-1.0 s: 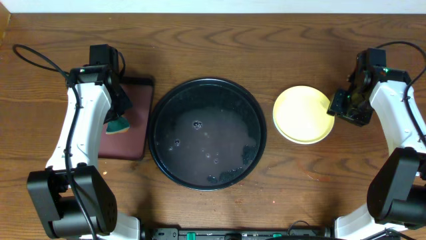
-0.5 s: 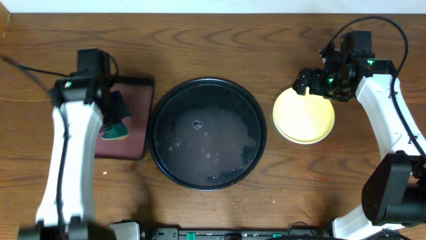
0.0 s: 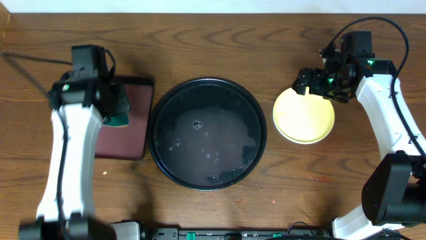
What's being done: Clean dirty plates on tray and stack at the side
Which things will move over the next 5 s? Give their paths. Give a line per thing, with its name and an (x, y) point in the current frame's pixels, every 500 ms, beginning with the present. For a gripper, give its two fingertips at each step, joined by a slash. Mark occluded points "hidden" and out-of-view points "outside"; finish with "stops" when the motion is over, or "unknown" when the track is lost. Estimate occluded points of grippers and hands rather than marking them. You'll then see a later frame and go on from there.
green and yellow sponge: (117, 114) (120, 118) (124, 124) stops
robot's left gripper: (110, 106)/(112, 105) (106, 117)/(130, 115) (85, 111)/(117, 107) (74, 127)/(110, 123) (79, 138)/(114, 134) (95, 134)/(126, 131) (109, 141)/(137, 140) stops
robot's right gripper: (294, 86)/(322, 92) (294, 88)/(322, 94) (294, 84)/(322, 90) (294, 84)/(322, 90) (294, 84)/(322, 90) (294, 84)/(322, 90) (294, 84)/(322, 90) (294, 84)/(322, 90) (294, 84)/(323, 90) (288, 70)/(322, 61) (304, 124)/(343, 115)

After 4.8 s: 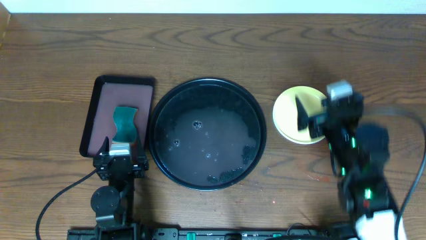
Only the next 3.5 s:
robot's right gripper: (298, 100)/(337, 89) (299, 139)/(335, 129) (297, 142)/(333, 132) stops

